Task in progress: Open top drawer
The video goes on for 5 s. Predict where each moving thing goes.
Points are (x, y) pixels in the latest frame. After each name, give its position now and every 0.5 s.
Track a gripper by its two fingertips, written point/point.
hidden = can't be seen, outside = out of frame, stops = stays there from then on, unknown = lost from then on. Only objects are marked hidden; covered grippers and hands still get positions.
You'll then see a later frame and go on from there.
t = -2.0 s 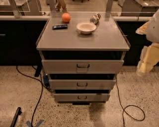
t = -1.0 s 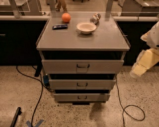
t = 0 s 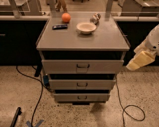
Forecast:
robot gripper with yellow fingers: (128, 68)/(134, 51) (129, 66)/(131, 56) (129, 63)/(128, 61) (120, 78)/(118, 75) (110, 88)/(108, 84) (110, 83)/(109, 79) (110, 84)/(108, 80) (107, 86)/(105, 81) (107, 82)/(105, 78) (107, 77)/(106, 73) (111, 74)/(110, 70)

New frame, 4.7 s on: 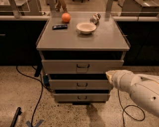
robot gripper with yellow fingers: (107, 77)/(106, 73) (113, 73)/(112, 68) (111, 70)/(110, 65) (112, 70)/(111, 65) (109, 68)/(108, 63) (104, 65)/(103, 61) (99, 62)/(99, 58) (99, 61)/(99, 57) (100, 59)/(99, 55) (100, 58)/(100, 54) (101, 59)/(101, 55)

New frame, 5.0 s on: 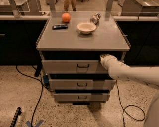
robot gripper with yellow fingers: (101, 59)/(101, 55) (100, 60)/(100, 56) (100, 60)/(100, 56) (101, 60)/(101, 57) (102, 61)/(102, 58) (102, 62)/(101, 58) (103, 59)/(102, 56) (102, 59)/(101, 55) (101, 59)/(100, 56) (101, 59)/(100, 56) (102, 61)/(101, 57)

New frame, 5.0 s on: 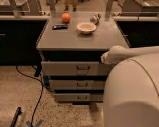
grey drawer with black handle: (83, 68) (83, 69) (83, 71) (83, 73) (83, 73) (83, 75) (83, 77) (84, 78) stops
robot gripper with yellow fingers: (102, 61)/(101, 57) (102, 61)/(101, 57) (103, 64)/(102, 60) (104, 67)/(103, 63) (104, 68)/(103, 65) (104, 71)/(104, 68) (105, 75)/(105, 72) (106, 76)/(106, 73) (107, 75)/(107, 71) (109, 69)/(109, 65) (108, 66)/(112, 62)

